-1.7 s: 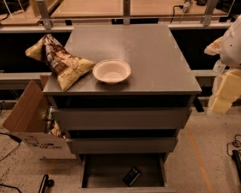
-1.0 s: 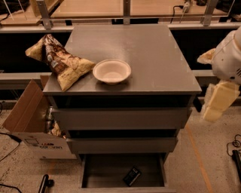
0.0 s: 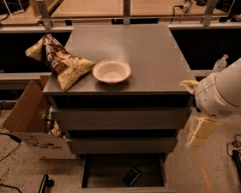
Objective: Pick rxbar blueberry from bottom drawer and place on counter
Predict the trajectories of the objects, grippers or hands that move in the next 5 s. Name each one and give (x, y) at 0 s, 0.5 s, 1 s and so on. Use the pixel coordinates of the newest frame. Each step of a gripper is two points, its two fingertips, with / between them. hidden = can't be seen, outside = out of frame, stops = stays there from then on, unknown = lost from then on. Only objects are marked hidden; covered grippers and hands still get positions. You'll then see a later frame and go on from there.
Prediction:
robot gripper: (180, 84)/(189, 147) (168, 106)/(187, 164) (160, 123)/(185, 178) (151, 134)/(180, 186) (137, 140)/(166, 185) (131, 145)/(159, 186) (125, 150)/(153, 187) (122, 158)/(153, 190) (120, 161)/(156, 188) (125, 159)/(159, 182) (129, 156)/(162, 176)

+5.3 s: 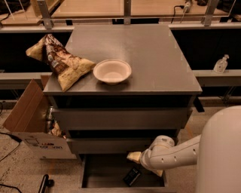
robot gripper: (127, 157)/(161, 176) (125, 159)/(158, 177) (122, 163)/(153, 178) (123, 164)/(151, 181) (127, 162)/(153, 179) (129, 159)/(154, 175) (131, 156)/(156, 171) (129, 159)/(154, 173) (127, 163)/(153, 176) (125, 165)/(152, 178) (123, 167)/(151, 180)

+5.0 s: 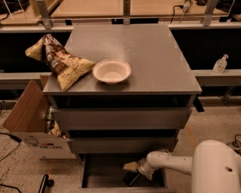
robot gripper: (123, 167)/(151, 180) (122, 169)/(149, 180) (121, 170)/(148, 180) (120, 171)/(148, 181) (119, 172)/(146, 181) (118, 172)/(145, 181) (117, 171)/(144, 180) (119, 169)/(145, 179) (122, 170)/(145, 179) (125, 173)/(145, 179) (129, 175)/(145, 179)

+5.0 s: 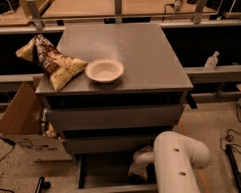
dark blue rxbar blueberry: (136, 176) (135, 173) (133, 171) (130, 170) (124, 171) (120, 172) (120, 173) (120, 171) (120, 167) (123, 160) (131, 143)
robot gripper: (129, 175)/(145, 179) (129, 175)/(140, 177) (129, 175)/(136, 175) (127, 175)/(131, 174) (121, 177)/(125, 175) (117, 178)/(121, 176) (117, 179)/(121, 177) (117, 179)/(121, 176) (118, 176)/(122, 173) (123, 171)/(127, 166) (130, 155)/(135, 148)

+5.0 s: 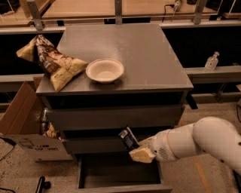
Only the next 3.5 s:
dark blue rxbar blueberry: (131, 143) (141, 118) (142, 110) (150, 93) (156, 73) (153, 68) (150, 67) (148, 75)
robot gripper: (130, 155)/(135, 148) (139, 131)/(144, 124) (140, 123)/(146, 116) (150, 106)/(155, 99) (157, 84)/(162, 77) (152, 78)/(157, 71) (148, 76)/(153, 70) (146, 74)/(157, 66)

